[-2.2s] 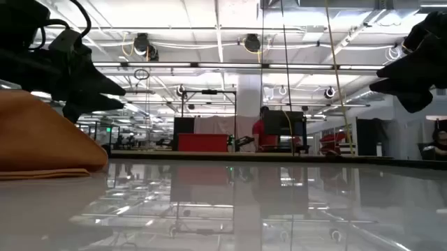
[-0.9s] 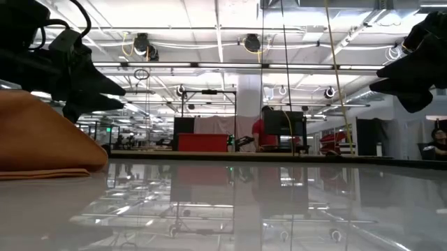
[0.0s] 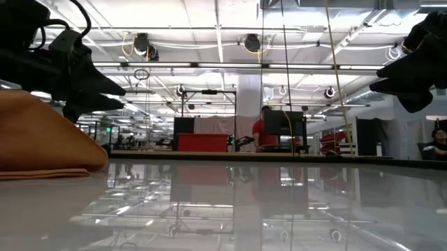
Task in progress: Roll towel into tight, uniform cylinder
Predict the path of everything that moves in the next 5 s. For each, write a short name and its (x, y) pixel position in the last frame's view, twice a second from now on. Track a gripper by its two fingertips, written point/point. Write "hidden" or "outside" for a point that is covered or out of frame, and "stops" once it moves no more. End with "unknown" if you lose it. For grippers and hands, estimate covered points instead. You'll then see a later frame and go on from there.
robot's right gripper: (377, 76)/(370, 88) (377, 76)/(370, 88) (377, 76)/(370, 88) (377, 76)/(370, 88) (377, 76)/(370, 88) (377, 76)/(370, 88) (377, 76)/(370, 88) (377, 76)/(370, 88) (377, 76)/(370, 88) (377, 75)/(370, 87) (379, 23)/(367, 41)

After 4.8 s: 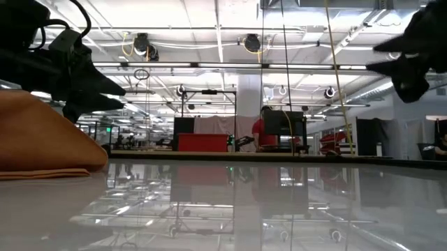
orange towel: (43, 139) (43, 139) (43, 139) (43, 139) (43, 139) (43, 139) (43, 139) (43, 140) (43, 140) (44, 126) (83, 115)
robot's left gripper: (124, 105)/(125, 93) (124, 105)/(125, 93) (123, 106)/(125, 93) (123, 106)/(125, 93) (123, 106)/(124, 93) (123, 107)/(124, 94) (123, 108)/(124, 95) (122, 110)/(123, 99) (122, 110)/(123, 98) (122, 110)/(123, 98) (127, 97)/(129, 83)
robot's right gripper: (374, 50)/(366, 66) outside/(367, 2) outside outside outside/(108, 8) outside/(2, 67) outside outside outside (5, 113)/(5, 113) (193, 51)/(193, 51)

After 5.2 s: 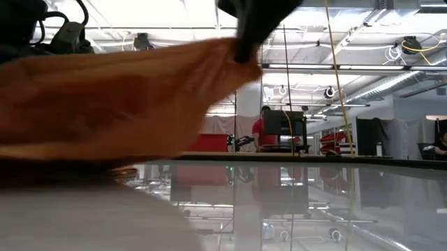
orange towel: (106, 112) (124, 122) (133, 131) (136, 137) (133, 137) (138, 137) (163, 126) (204, 101) (241, 78) (241, 80) (246, 87)
robot's left gripper: (127, 95)/(129, 82) (129, 92)/(130, 80) (100, 35)/(74, 11) outside outside outside outside outside outside outside outside
robot's right gripper: (242, 60)/(242, 60) (270, 71)/(270, 71) (285, 81)/(285, 81) (278, 85)/(278, 85) (268, 87)/(268, 87) (271, 87)/(271, 87) (288, 85)/(288, 85) (296, 29)/(296, 29) outside outside outside

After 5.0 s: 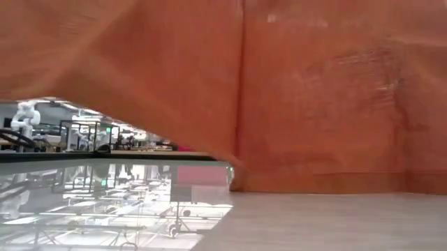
orange towel: (250, 86) (239, 108) (246, 131) (277, 148) (290, 157) (265, 171) (254, 172) (251, 172) (251, 172) (247, 174) (242, 177)
robot's left gripper: outside (165, 15)/(165, 16) (164, 65)/(164, 69) (175, 72)/(176, 81) (189, 79)/(186, 79) (184, 141)/(171, 147) (134, 157)/(112, 166) (136, 142)/(118, 153) (150, 151)/(134, 162) (153, 151)/(139, 161) (147, 128)/(133, 138)
robot's right gripper: outside outside (283, 50)/(283, 50) (307, 94)/(307, 93) (314, 93)/(319, 84) (320, 76)/(327, 73) (334, 86)/(334, 89) (347, 158)/(345, 153) (358, 163)/(356, 164) (344, 173)/(342, 182) (347, 127)/(335, 145)

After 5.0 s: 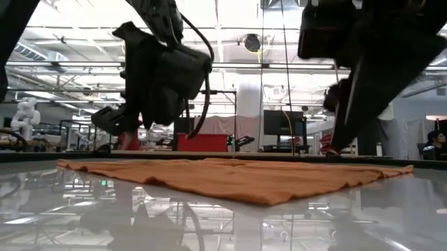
orange towel: (242, 177) (222, 180) (202, 184) (182, 187) (191, 183) (201, 179) (200, 179) (192, 182) (179, 184) (183, 181) (210, 176)
robot's left gripper: (147, 128)/(133, 138) (156, 148)/(146, 156) (167, 148)/(156, 156) (174, 147)/(164, 156) (183, 154)/(174, 161) (209, 151)/(200, 162) (215, 145)/(209, 156) (166, 151)/(155, 160) (154, 153)/(143, 160) (168, 159)/(158, 168) (190, 155)/(179, 165)
robot's right gripper: (347, 127)/(335, 145) (346, 146)/(341, 138) (364, 184)/(362, 174) (382, 178)/(376, 179) (378, 144)/(370, 163) (384, 165)/(375, 171) (392, 177)/(383, 174) (378, 141)/(372, 139) (378, 159)/(373, 154) (386, 168)/(379, 167) (387, 182)/(382, 184)

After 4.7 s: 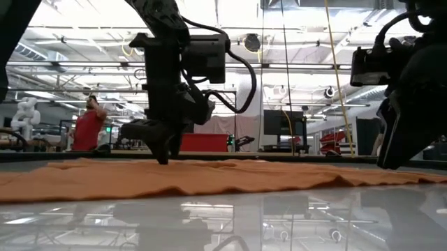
orange towel: (189, 178) (223, 174) (221, 175) (220, 175) (220, 175) (219, 175) (216, 176) (213, 176) (210, 177) (208, 166) (234, 121)
robot's left gripper: (176, 157)/(166, 166) (198, 153)/(188, 163) (212, 143)/(203, 154) (191, 95)/(177, 101) (75, 105)/(25, 104) outside outside outside outside outside outside
robot's right gripper: (388, 166)/(382, 167) (378, 173)/(371, 184) (379, 127)/(363, 151) outside/(419, 118) outside outside outside outside outside outside outside

